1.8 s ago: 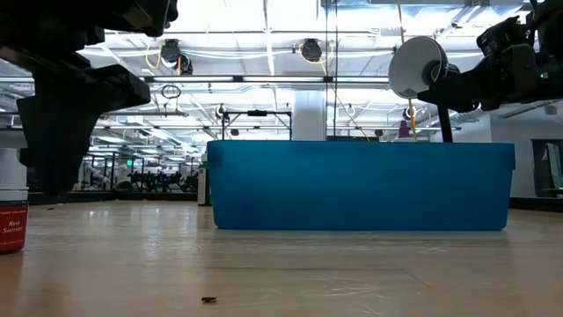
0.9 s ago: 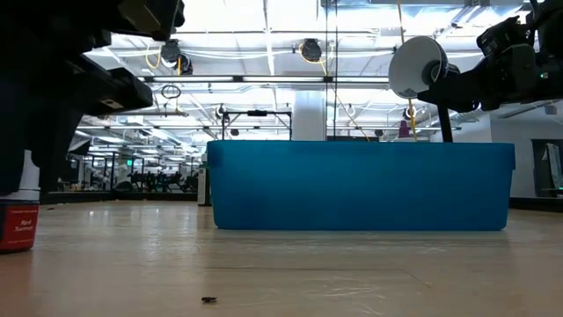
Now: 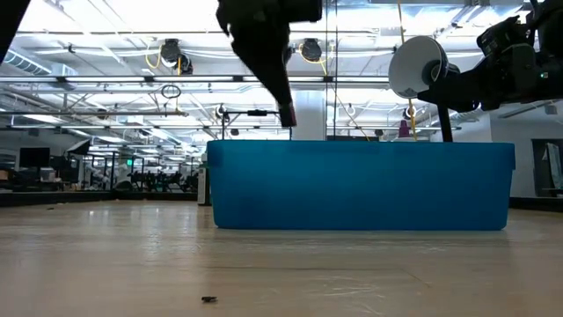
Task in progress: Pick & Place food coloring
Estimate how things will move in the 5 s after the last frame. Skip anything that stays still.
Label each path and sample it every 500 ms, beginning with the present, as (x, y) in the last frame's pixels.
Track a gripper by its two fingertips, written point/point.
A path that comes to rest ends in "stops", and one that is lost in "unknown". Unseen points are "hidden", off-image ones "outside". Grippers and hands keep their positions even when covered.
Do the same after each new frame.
orange food coloring bottle: hidden hidden hidden hidden hidden hidden hidden hidden hidden (52, 99) (205, 103)
robot's left gripper: (293, 105)/(292, 104) (274, 164)/(273, 164) (276, 179)/(275, 179) (278, 184)/(278, 184) (277, 153)/(277, 148) (117, 104)/(89, 79) outside outside outside outside (246, 104)/(240, 102)

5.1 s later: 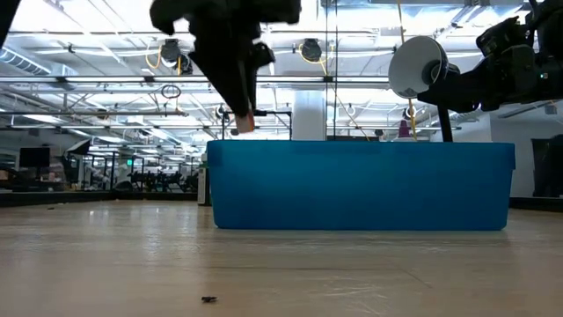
blue plastic bin: (361, 185) (361, 185) (350, 185) stops
robot's left gripper: (251, 118)/(246, 117) (254, 183)/(248, 184) (256, 191)/(244, 193) (257, 99)/(248, 89) (162, 48)/(160, 45) (168, 109)/(167, 106) (152, 93)/(149, 86) (129, 97)/(122, 87) (123, 115)/(116, 110) stops
robot's right gripper: (430, 96)/(421, 99) (430, 97)/(421, 100) (430, 97)/(421, 100) (430, 97)/(421, 100) (430, 98)/(420, 100) (430, 98)/(420, 100) (430, 98)/(420, 101) (430, 98)/(420, 101) (427, 96)/(419, 94) (433, 49)/(420, 64) (429, 27)/(422, 52)

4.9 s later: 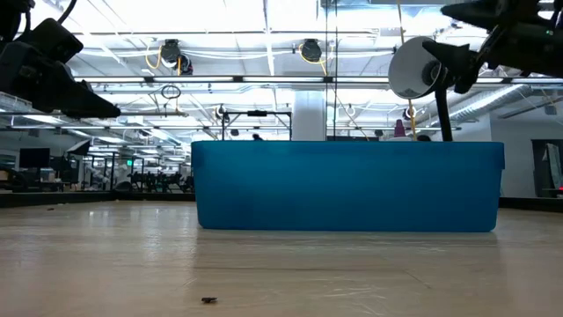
black food coloring bottle: hidden hidden hidden hidden hidden (324, 77) (378, 77) (427, 144) (443, 163) stops
robot's right gripper: (437, 19)/(423, 46) (362, 59)/(374, 72) (319, 132)/(333, 134) (315, 164)/(329, 163) (322, 164)/(328, 162) (315, 100)/(319, 102) (380, 50)/(380, 56) (423, 152)/(421, 149) (423, 158)/(423, 154) (373, 93)/(383, 102) (280, 47)/(288, 57)

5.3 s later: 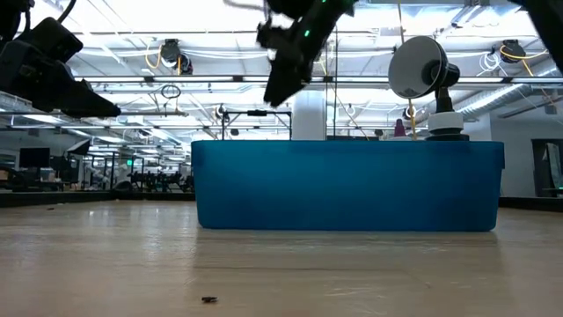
blue food coloring bottle: hidden hidden hidden hidden (346, 91) (350, 117) (355, 151) (358, 171) stops
robot's right gripper: (272, 95)/(278, 96) (271, 152)/(276, 148) (267, 164)/(272, 160) (274, 151)/(276, 149) (331, 70)/(332, 72) (357, 131)/(357, 130) (356, 155)/(357, 154) (351, 150)/(355, 153) (254, 59)/(262, 68) (220, 112)/(229, 112) (215, 148)/(224, 149)

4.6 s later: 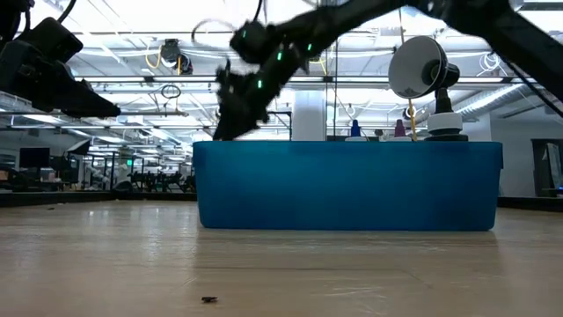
green food coloring bottle: hidden hidden hidden (197, 141) (256, 66) (320, 54) (363, 116) (390, 161) (396, 166) stops
robot's right gripper: (222, 131)/(231, 131) (212, 146)/(221, 148) (205, 163)/(215, 162) (207, 163)/(211, 162) (236, 39)/(236, 46) (339, 42)/(337, 49) (381, 113)/(381, 116) (381, 144)/(381, 145) (381, 141)/(382, 146) outside outside

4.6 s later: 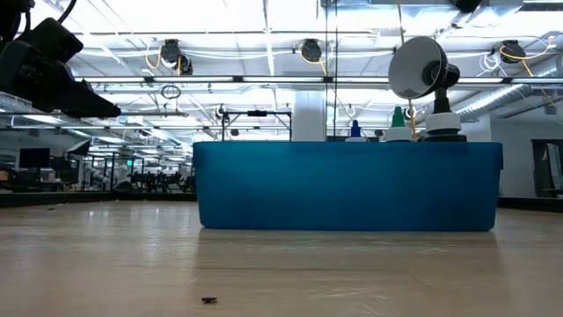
robot's right gripper: outside outside outside/(451, 6) (473, 22)/(446, 45) (473, 37)/(445, 58) stops

